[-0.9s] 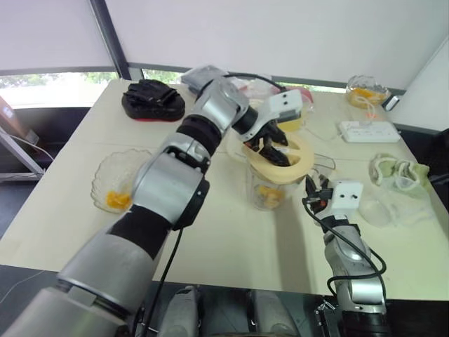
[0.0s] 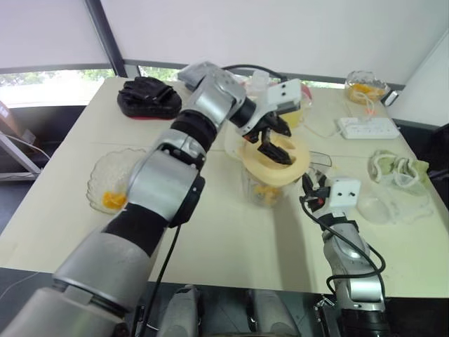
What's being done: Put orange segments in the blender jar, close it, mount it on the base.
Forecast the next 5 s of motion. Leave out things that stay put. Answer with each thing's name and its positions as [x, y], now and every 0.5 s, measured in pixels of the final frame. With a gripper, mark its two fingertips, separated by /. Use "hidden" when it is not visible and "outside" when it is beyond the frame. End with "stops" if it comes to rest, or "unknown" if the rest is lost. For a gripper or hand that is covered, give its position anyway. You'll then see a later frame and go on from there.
clear blender jar: [272, 175] [270, 175] [270, 175] [293, 139] [310, 79] [290, 51] [267, 52] [255, 62] [258, 62] [260, 65] [261, 73]
yellow blender lid: [275, 157] [272, 156] [272, 156] [298, 121] [323, 44] [302, 9] [274, 11] [260, 22] [263, 22] [265, 25] [265, 34]
left gripper: [292, 164]/[290, 136] [337, 48]/[330, 46] [262, 17]/[236, 18] [184, 84]/[151, 81] [206, 147]/[182, 133] [217, 174]/[196, 157] [219, 186]/[197, 167] [217, 186]/[195, 167] [219, 185]/[197, 165] [221, 183]/[200, 162] [222, 180]/[201, 159]
right gripper: [304, 173]/[317, 171] [302, 171]/[315, 170] [302, 171]/[315, 169] [327, 144]/[340, 141] [352, 82]/[366, 79] [327, 48]/[340, 46] [300, 47]/[311, 46] [289, 54]/[301, 52] [293, 53]/[304, 51] [293, 56]/[305, 54] [293, 65]/[305, 63]

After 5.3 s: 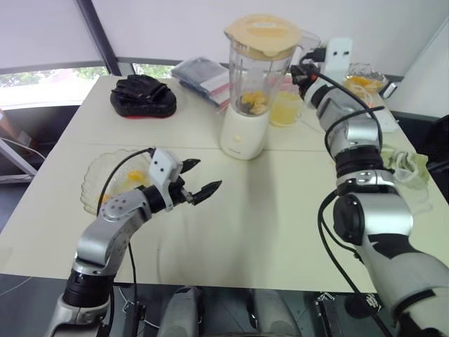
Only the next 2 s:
right gripper: [292, 66]/[304, 63] [293, 67]/[305, 64] [288, 67]/[309, 61] [283, 75]/[312, 65] [290, 104]/[319, 92]

